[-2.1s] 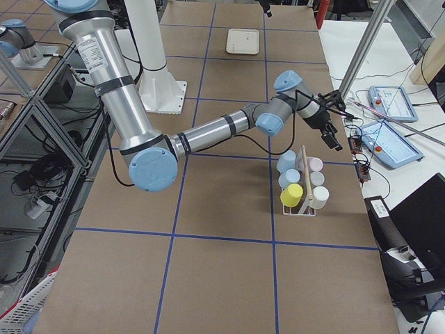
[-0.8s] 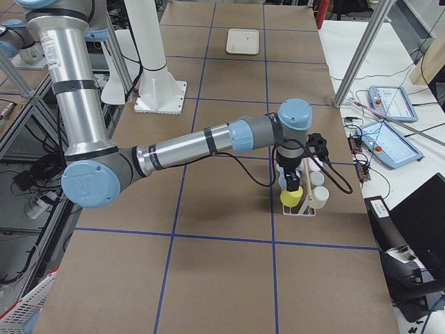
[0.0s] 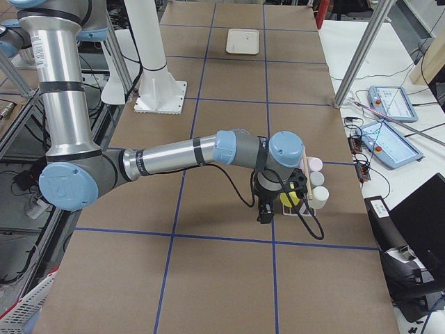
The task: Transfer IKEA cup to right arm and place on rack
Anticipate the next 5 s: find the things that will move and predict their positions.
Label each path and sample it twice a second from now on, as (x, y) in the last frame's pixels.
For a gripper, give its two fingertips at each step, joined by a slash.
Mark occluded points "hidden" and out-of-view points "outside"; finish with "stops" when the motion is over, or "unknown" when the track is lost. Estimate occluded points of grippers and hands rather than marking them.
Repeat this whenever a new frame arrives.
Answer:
robot's right gripper: (255, 194)/(260, 219) (243, 214)/(246, 239) (239, 220)/(241, 246) (241, 219)/(243, 245) (246, 217)/(247, 243) (255, 214)/(256, 240) (263, 206)/(264, 231) stops

